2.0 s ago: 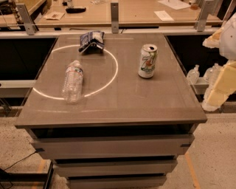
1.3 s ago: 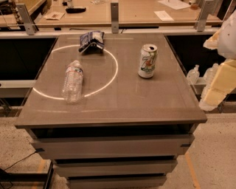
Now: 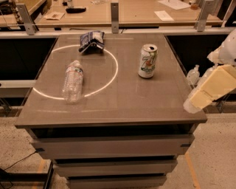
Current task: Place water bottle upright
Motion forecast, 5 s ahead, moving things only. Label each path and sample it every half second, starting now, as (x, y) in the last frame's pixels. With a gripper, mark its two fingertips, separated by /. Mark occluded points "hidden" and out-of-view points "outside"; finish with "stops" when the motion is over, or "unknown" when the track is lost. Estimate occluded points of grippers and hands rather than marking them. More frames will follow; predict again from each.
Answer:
white robot gripper with yellow fingers: (190, 109)/(209, 57) (190, 108)/(209, 57) (171, 104)/(198, 58) (132, 97)/(174, 59) (83, 92)/(141, 65) (52, 98)/(119, 73) (42, 117)/(108, 81) (51, 118)/(107, 85) (64, 111)/(115, 85) (73, 105)/(120, 81) (70, 99)/(118, 76)

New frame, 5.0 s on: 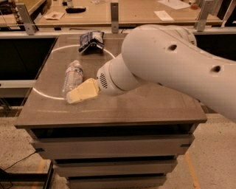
clear plastic water bottle: (73, 82) (73, 82) (73, 82) (73, 82) (73, 82) (73, 82) (73, 82) (72, 82) (70, 83) (69, 81) (68, 77)
white robot gripper with yellow fingers: (70, 99)/(118, 76) (56, 95)/(108, 75) (41, 95)/(98, 80) (32, 96)/(92, 83) (34, 94)/(91, 80) (36, 91)/(91, 78) (42, 90)/(93, 76) (50, 87)/(86, 78) (59, 85)/(79, 79) (61, 84)/(77, 76) (61, 79)/(75, 73)

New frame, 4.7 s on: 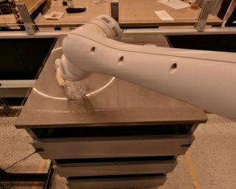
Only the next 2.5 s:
clear plastic water bottle: (69, 80) (68, 76) (67, 72) (62, 67) (57, 63) (54, 61)
white robot gripper with yellow fingers: (61, 83)/(77, 76) (61, 77)/(74, 71) (61, 72)/(72, 66) (56, 71)/(68, 64) (52, 69)/(64, 61) (49, 69)/(62, 60)

